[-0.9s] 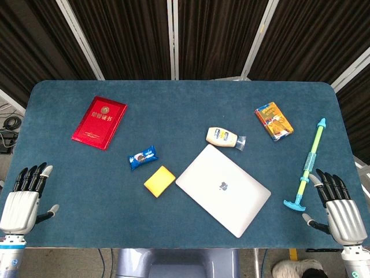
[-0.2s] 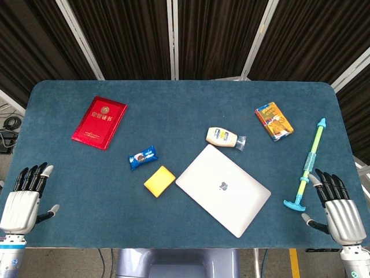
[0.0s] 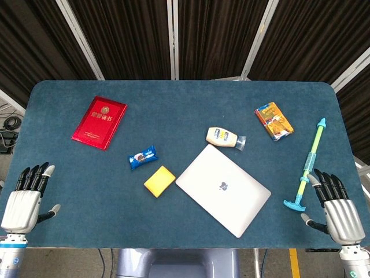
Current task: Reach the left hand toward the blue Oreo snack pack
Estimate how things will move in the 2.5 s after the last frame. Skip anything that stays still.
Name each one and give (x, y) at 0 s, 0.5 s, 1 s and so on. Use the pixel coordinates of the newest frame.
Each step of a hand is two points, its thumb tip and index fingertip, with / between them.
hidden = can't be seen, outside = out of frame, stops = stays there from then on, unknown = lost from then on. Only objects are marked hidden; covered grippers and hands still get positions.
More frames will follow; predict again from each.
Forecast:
left robot hand: (59, 206)/(53, 166) (61, 204)/(55, 165) (84, 177)/(95, 154) (114, 168)/(124, 150) (127, 170)/(138, 154) (129, 171)/(140, 157)
right robot hand: (302, 215)/(308, 175) (301, 215)/(307, 176) (305, 212)/(311, 173) (307, 211)/(315, 171) (309, 210)/(318, 170) (309, 210)/(319, 170)

